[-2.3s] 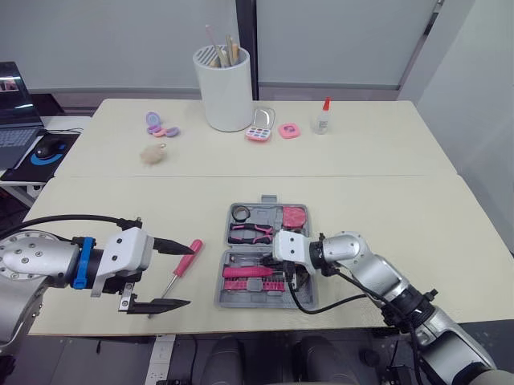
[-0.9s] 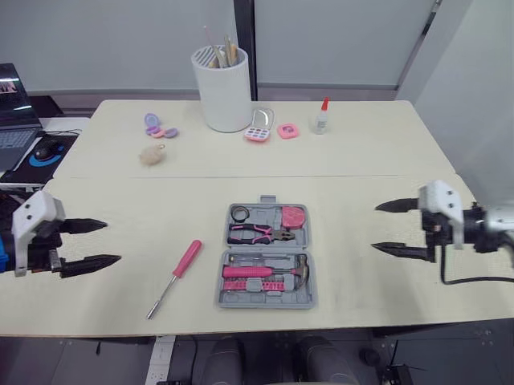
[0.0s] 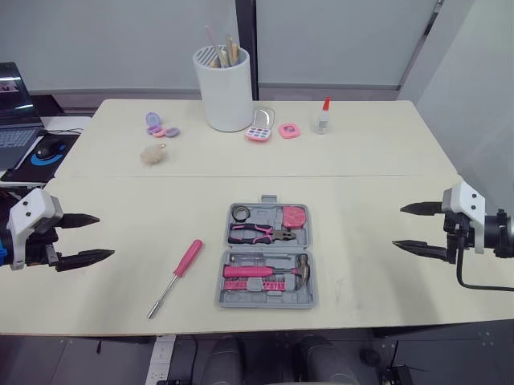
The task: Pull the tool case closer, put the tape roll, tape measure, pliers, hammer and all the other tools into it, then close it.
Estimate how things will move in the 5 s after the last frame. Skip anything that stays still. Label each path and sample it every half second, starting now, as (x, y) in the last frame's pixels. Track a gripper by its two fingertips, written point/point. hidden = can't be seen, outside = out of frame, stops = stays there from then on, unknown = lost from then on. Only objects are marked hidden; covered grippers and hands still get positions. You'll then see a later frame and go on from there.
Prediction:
pink-handled screwdriver: (177, 277) (177, 277) (177, 277) (177, 277) (177, 277) (178, 274) (179, 269) (168, 276) (171, 270) (186, 260) (190, 258)
left gripper: (100, 220)/(116, 252) (105, 225)/(119, 257) (114, 231)/(128, 261) (139, 244)/(158, 263) (164, 256)/(187, 264) (175, 261)/(194, 263) (177, 260)/(185, 261) (157, 271)/(163, 267) (163, 268)/(169, 269) (183, 258)/(190, 262) (186, 249)/(198, 251)
right gripper: (400, 209)/(392, 242) (343, 205)/(340, 249) (298, 203)/(298, 255) (298, 210)/(296, 261) (299, 218)/(293, 267) (300, 222)/(294, 270) (303, 224)/(296, 271) (300, 222)/(293, 268) (294, 223)/(287, 269) (291, 227)/(285, 272) (291, 227)/(285, 272)

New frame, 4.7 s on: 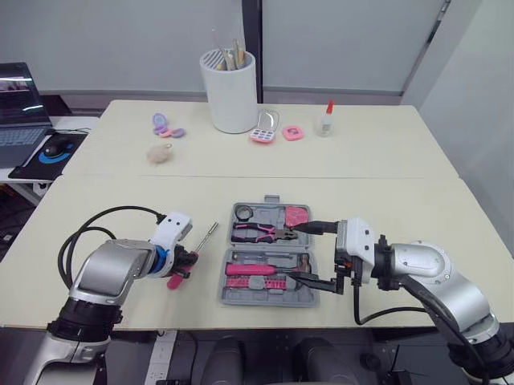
pink-handled screwdriver: (192, 257) (189, 259) (189, 259) (189, 259) (189, 257) (190, 253) (209, 259) (252, 280) (262, 290) (264, 295) (265, 298)
left gripper: (191, 254)/(198, 258) (183, 246)/(198, 246) (181, 251)/(201, 255) (178, 257)/(204, 264) (179, 258)/(204, 266) (184, 252)/(198, 259) (205, 256)/(212, 264) (250, 275)/(253, 287) (261, 285)/(264, 296) (262, 293)/(265, 301) (263, 297)/(265, 305)
right gripper: (292, 228)/(286, 274) (290, 227)/(284, 271) (287, 225)/(280, 268) (283, 222)/(276, 266) (282, 221)/(275, 264) (283, 222)/(276, 264) (287, 224)/(282, 267) (293, 229)/(294, 274) (298, 240)/(300, 286) (301, 248)/(304, 294) (301, 249)/(305, 295)

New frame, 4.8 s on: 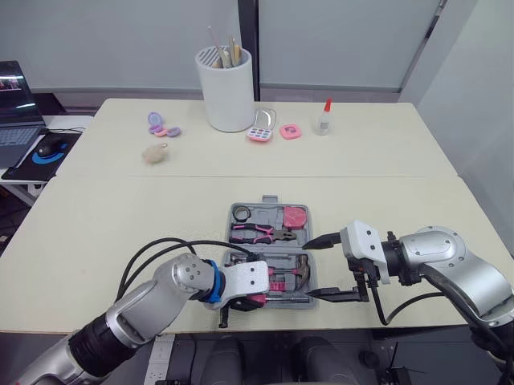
left gripper: (261, 296)/(263, 305) (265, 298)/(267, 306) (265, 288)/(266, 292) (262, 294)/(263, 297) (257, 294)/(258, 297) (179, 237)/(180, 241) (154, 239)/(155, 242) (177, 244)/(178, 247) (201, 249)/(201, 252) (222, 249)/(222, 252) (235, 247)/(235, 249)
right gripper: (302, 248)/(305, 294) (300, 252)/(304, 298) (299, 247)/(302, 293) (300, 246)/(303, 291) (304, 244)/(306, 287) (349, 222)/(349, 242) (377, 218)/(376, 240) (355, 230)/(354, 245) (333, 242)/(333, 250) (312, 249)/(312, 252) (307, 249)/(307, 251)

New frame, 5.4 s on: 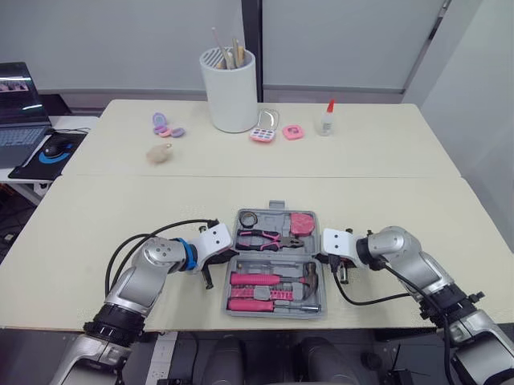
pink-handled screwdriver: (272, 306) (274, 311) (275, 314) (275, 314) (275, 314) (275, 314) (275, 314) (275, 314) (274, 316) (273, 319) (271, 322)
grey plastic tool case: (275, 264) (275, 268) (275, 269) (275, 269) (275, 269) (275, 269) (275, 269) (275, 269) (273, 271) (270, 272) (267, 273)
left gripper: (239, 252)/(239, 254) (237, 257)/(238, 260) (237, 260)/(238, 262) (236, 260)/(237, 262) (211, 261)/(212, 263) (242, 282)/(242, 285) (265, 300)/(265, 303) (266, 300)/(266, 303) (266, 303)/(266, 306) (265, 305)/(265, 309) (265, 308)/(265, 311)
right gripper: (312, 255)/(312, 257) (312, 257)/(312, 260) (312, 259)/(312, 261) (312, 258)/(312, 261) (344, 240)/(342, 247) (323, 227)/(323, 229) (317, 221)/(317, 222) (305, 221)/(305, 223) (298, 214)/(299, 217) (291, 207)/(292, 210) (284, 201)/(285, 204)

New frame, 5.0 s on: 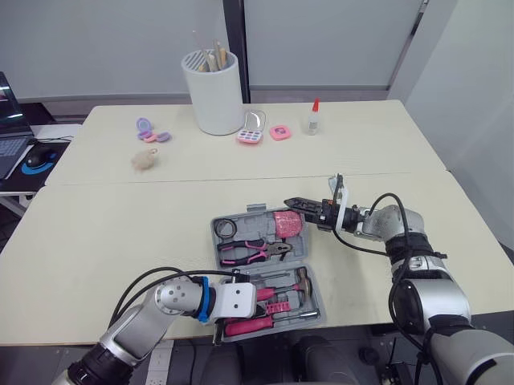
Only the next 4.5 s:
grey plastic tool case: (267, 273) (267, 275) (267, 280) (273, 292) (277, 299) (278, 298) (279, 295) (280, 291) stops
left gripper: (265, 308)/(265, 311) (266, 308)/(266, 311) (226, 313)/(226, 316) (201, 304)/(202, 307) (194, 300)/(196, 303) (216, 300)/(218, 304) (226, 297)/(228, 301) (229, 291)/(230, 294) (204, 269)/(209, 276) (137, 227)/(164, 251)
right gripper: (284, 201)/(285, 204) (283, 203)/(285, 206) (284, 208)/(286, 216) (319, 240)/(318, 263) (337, 267)/(335, 292) (331, 285)/(330, 294) (329, 290)/(329, 293) (331, 286)/(331, 290) (349, 261)/(349, 268) (378, 206)/(365, 234)

